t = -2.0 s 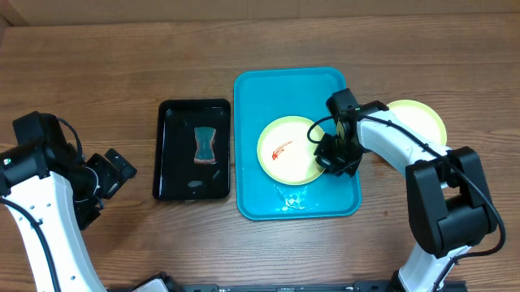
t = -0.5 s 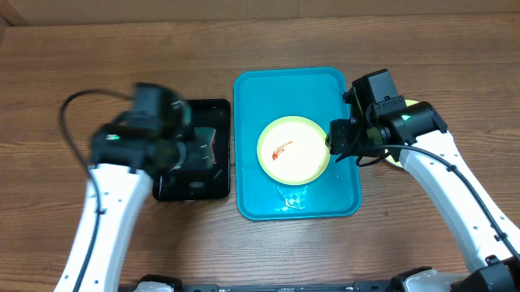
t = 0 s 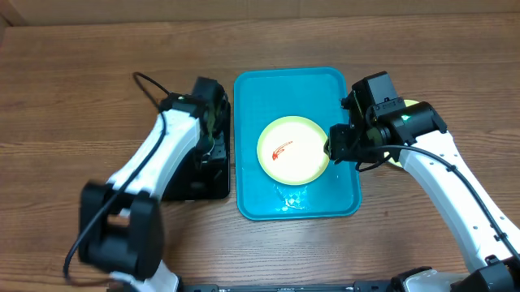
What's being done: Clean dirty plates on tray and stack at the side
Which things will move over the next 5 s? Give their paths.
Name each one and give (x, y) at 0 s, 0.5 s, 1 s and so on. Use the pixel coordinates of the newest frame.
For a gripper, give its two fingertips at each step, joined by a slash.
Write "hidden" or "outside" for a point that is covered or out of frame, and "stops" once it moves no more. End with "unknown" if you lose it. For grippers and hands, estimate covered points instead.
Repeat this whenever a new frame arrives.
green and orange sponge: hidden hidden hidden (202, 156) (202, 156) (202, 158) (199, 143) (198, 138) (220, 133) (271, 135) (275, 157)
left gripper: (216, 152)/(193, 152) (211, 157)/(195, 157) (210, 157)/(195, 157) (209, 157)/(196, 157) (209, 157)/(196, 157) (209, 158)/(196, 158) (205, 143)/(192, 143) (205, 137)/(192, 137) (226, 132)/(213, 132) (278, 135)/(265, 133) (281, 156)/(268, 154)
right gripper: (325, 146)/(331, 156) (326, 148)/(332, 157) (332, 147)/(337, 156) (337, 146)/(342, 155) (338, 148)/(343, 156) (336, 151)/(341, 160) (325, 152)/(329, 161) (317, 153)/(323, 160) stops

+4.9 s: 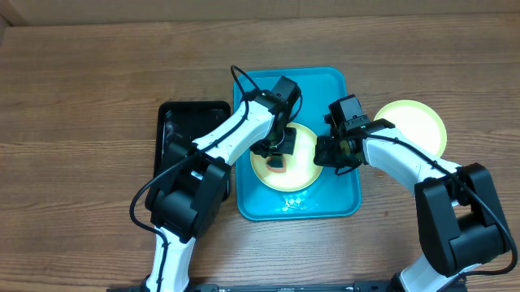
green and orange sponge: (276, 159) (269, 148) (295, 154) (271, 159) (296, 151) (288, 150) (279, 148) (293, 153) (272, 155) (271, 150) (295, 159)
left gripper: (283, 158)/(270, 157) (275, 149)/(263, 146) (300, 153)/(287, 150) (277, 158)/(264, 156) (303, 151)/(290, 148) (294, 150)/(281, 147) (285, 148)/(272, 146) (300, 153)/(287, 150) (278, 154)/(265, 152) (278, 150)/(264, 147) (301, 158)/(287, 155)

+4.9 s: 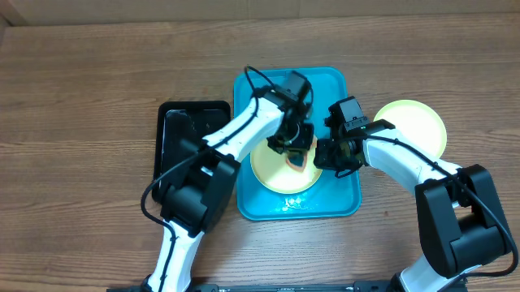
yellow plate with red smear: (286, 159) (286, 159) (286, 159) (286, 159) (286, 159) (291, 155) (257, 145) (213, 134) (197, 129) stops
green and orange sponge: (299, 156) (277, 170) (239, 162) (200, 153) (198, 169) (199, 170) (199, 170) (199, 170) hidden hidden hidden
left gripper: (305, 156)/(292, 152) (284, 168)/(270, 165) (245, 160)/(232, 158) (207, 152)/(194, 151) (205, 162)/(191, 162) (180, 117)/(150, 137) (165, 108)/(130, 134) (154, 112)/(117, 140) stops
right gripper: (314, 159)/(319, 165) (314, 159)/(319, 165) (314, 159)/(319, 165) (314, 159)/(319, 165) (314, 159)/(319, 165) (318, 149)/(323, 155) (281, 141)/(286, 147) (234, 134)/(239, 140) (217, 130)/(223, 136) stops

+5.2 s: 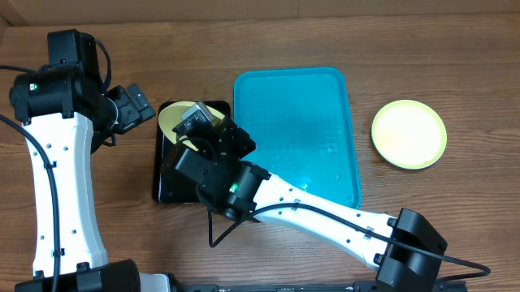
yellow plate with red smear: (194, 128) (200, 126) (205, 126) (205, 131) (205, 130) (248, 105) (327, 81) (364, 105) (401, 130) (409, 135) (409, 135)
right gripper: (215, 130)/(221, 136) (218, 124)/(224, 130) (219, 119)/(225, 124) (216, 120)/(223, 125) (220, 123)/(226, 128) (274, 107)/(279, 113) (360, 89)/(365, 95) (391, 114)/(396, 121) (421, 139)/(427, 146) (372, 144)/(381, 157) (302, 144)/(317, 164)

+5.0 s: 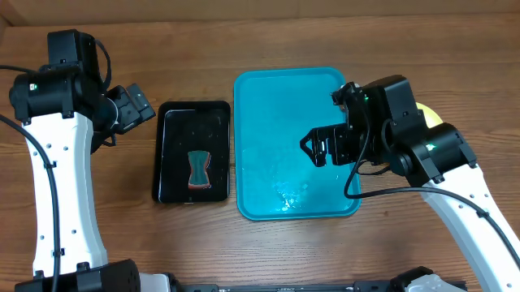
left gripper: (151, 113)/(114, 141) (151, 113)/(114, 141) (151, 113)/(114, 141) (151, 113)/(114, 141) (151, 113)/(114, 141) (151, 113)/(114, 141) (151, 113)/(114, 141) (163, 118)/(123, 144) (194, 131)/(146, 152) (165, 102)/(102, 122) (173, 144)/(115, 151)
right gripper: (302, 144)/(317, 164) (305, 145)/(320, 166) (318, 150)/(330, 172) (388, 115)/(444, 113) (398, 148)/(448, 148) (397, 155)/(444, 156) (392, 157)/(437, 158) (388, 160)/(431, 162) stops

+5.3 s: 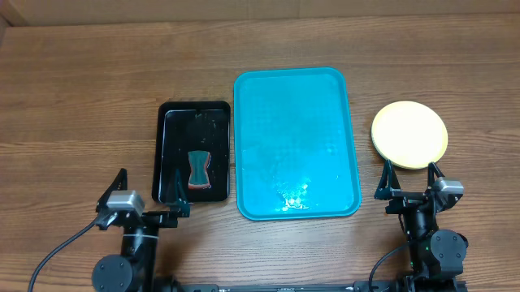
left gripper: (177, 170)/(123, 169) (185, 169)/(136, 168) (188, 171)/(141, 170) stops

